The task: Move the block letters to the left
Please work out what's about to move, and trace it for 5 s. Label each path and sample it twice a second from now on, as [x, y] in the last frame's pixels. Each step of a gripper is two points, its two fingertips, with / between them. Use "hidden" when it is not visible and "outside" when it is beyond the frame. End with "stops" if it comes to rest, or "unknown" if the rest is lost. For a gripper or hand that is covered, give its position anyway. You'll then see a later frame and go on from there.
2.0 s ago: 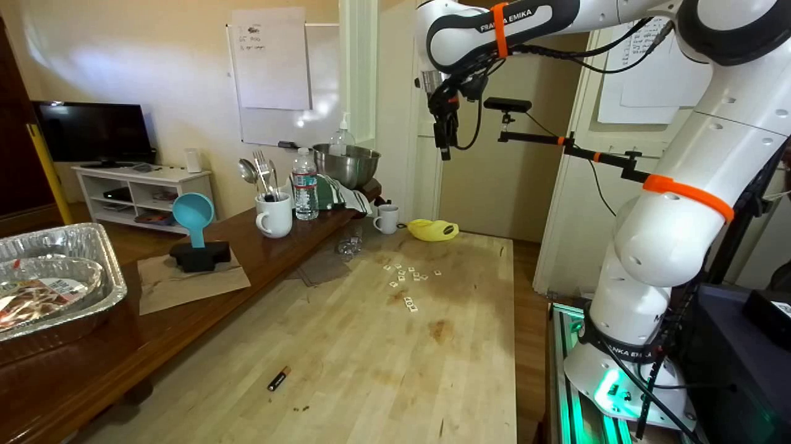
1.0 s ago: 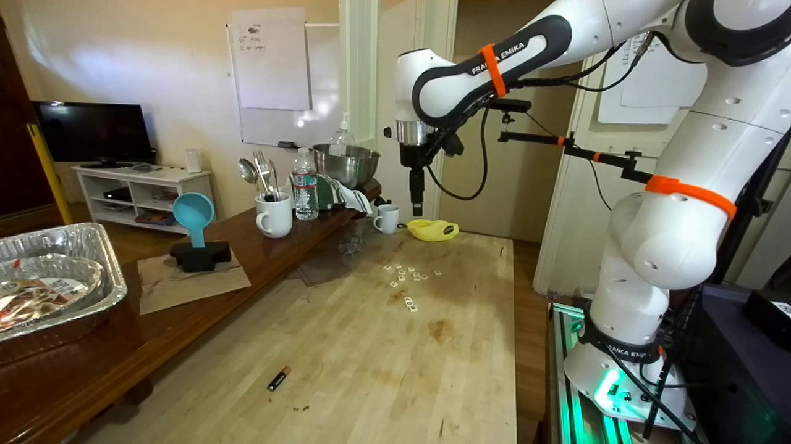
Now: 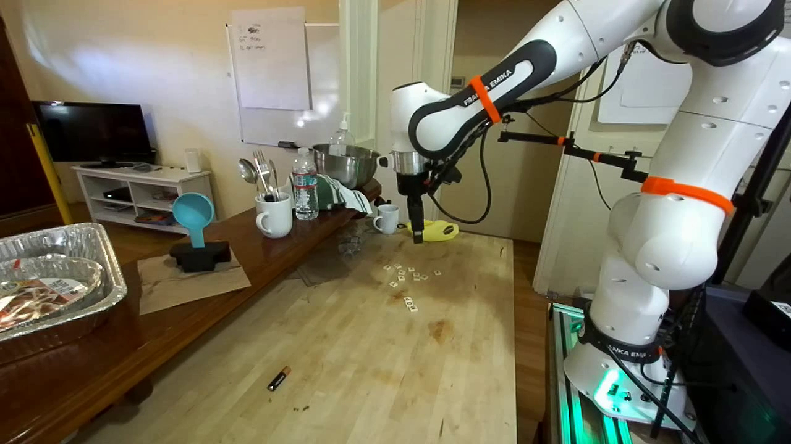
white letter tile: [413, 308] [413, 308] [413, 308] [413, 308] [413, 308] [413, 308] [413, 309] [413, 310] [418, 316] [423, 323] [427, 330]
white letter tile: [409, 303] [409, 303] [409, 303] [409, 303] [409, 303] [409, 303] [410, 304] [411, 305] [416, 311] [421, 318] [426, 325]
gripper: [415, 226]/[419, 242] [413, 261]/[417, 274] [411, 285]/[413, 288] [414, 296]/[414, 296] [413, 297]/[413, 297] [410, 302]/[410, 302] [410, 302]/[410, 302] [410, 303]/[411, 303] [416, 307]/[416, 307] [422, 314]/[422, 315] [426, 320]/[426, 320]

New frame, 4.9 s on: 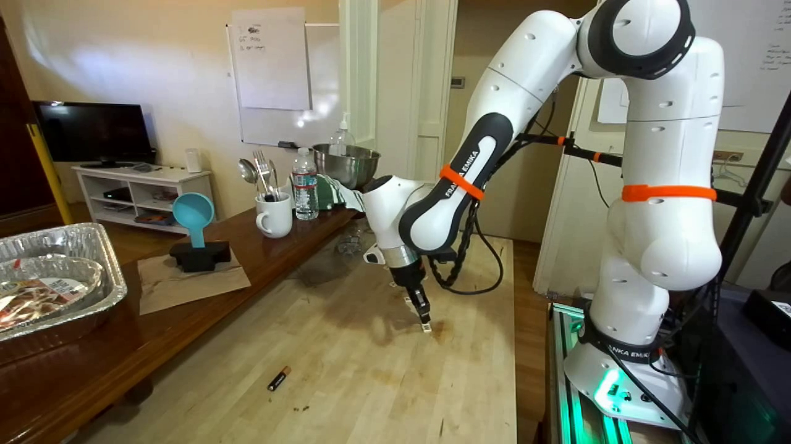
white letter tile: [393, 284] [393, 284] [393, 284] [393, 284] [393, 284] [393, 284] [393, 284] [392, 285] [392, 288] [392, 295] [389, 301]
gripper: [426, 319]/[426, 319] [429, 323]/[429, 323] [426, 320]/[426, 320] [412, 300]/[412, 300] [398, 282]/[398, 283] [395, 278]/[395, 278] [392, 279]/[392, 280] [391, 281]/[391, 281] [390, 283]/[390, 284] [391, 291]/[391, 291] [389, 297]/[389, 297]

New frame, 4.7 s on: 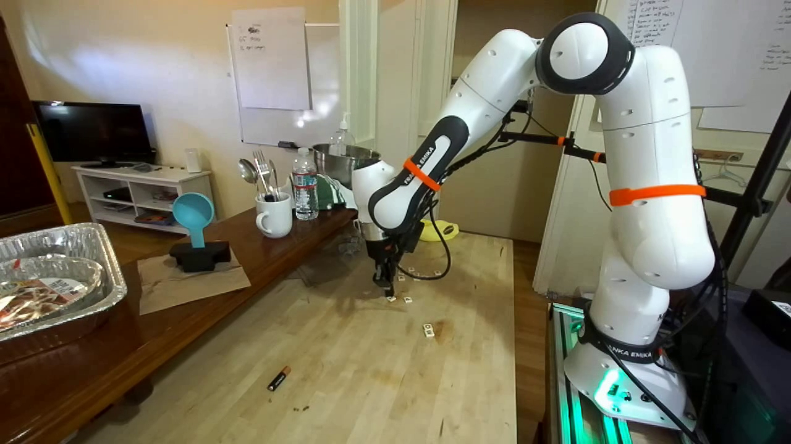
gripper: [390, 294]/[390, 294] [389, 298]/[389, 298] [390, 300]/[390, 300] [391, 289]/[391, 289] [398, 275]/[398, 275] [400, 267]/[400, 267] [401, 270]/[401, 270] [402, 272]/[401, 272] [401, 275]/[401, 275] [395, 275]/[395, 275] [384, 279]/[384, 280]

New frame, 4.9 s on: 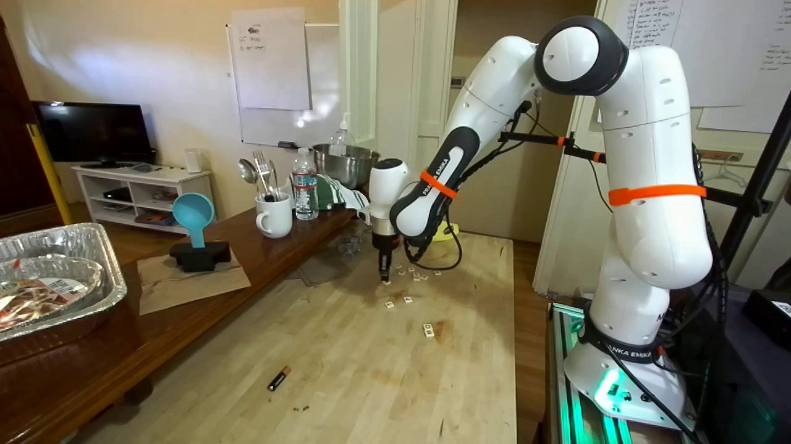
white letter tile: [387, 282] [378, 288] [378, 293] [383, 297] stops
gripper: [385, 279]/[385, 279] [375, 285]/[375, 285] [375, 290]/[375, 290] [380, 295]/[380, 295] stops

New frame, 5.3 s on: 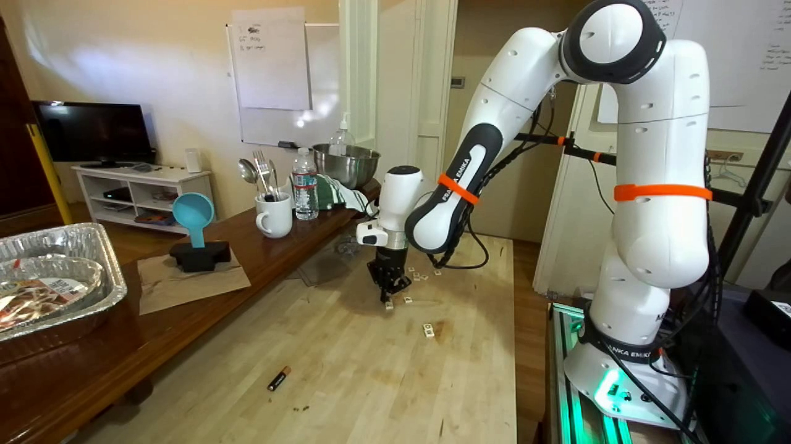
gripper: [384, 300]/[384, 300] [384, 300]/[384, 300] [383, 296]/[384, 297] [390, 292]/[390, 292] [403, 294]/[404, 294] [410, 295]/[410, 295] [412, 295]/[412, 295] [411, 294]/[411, 294] [408, 294]/[408, 294] [403, 292]/[403, 293] [400, 292]/[400, 292]

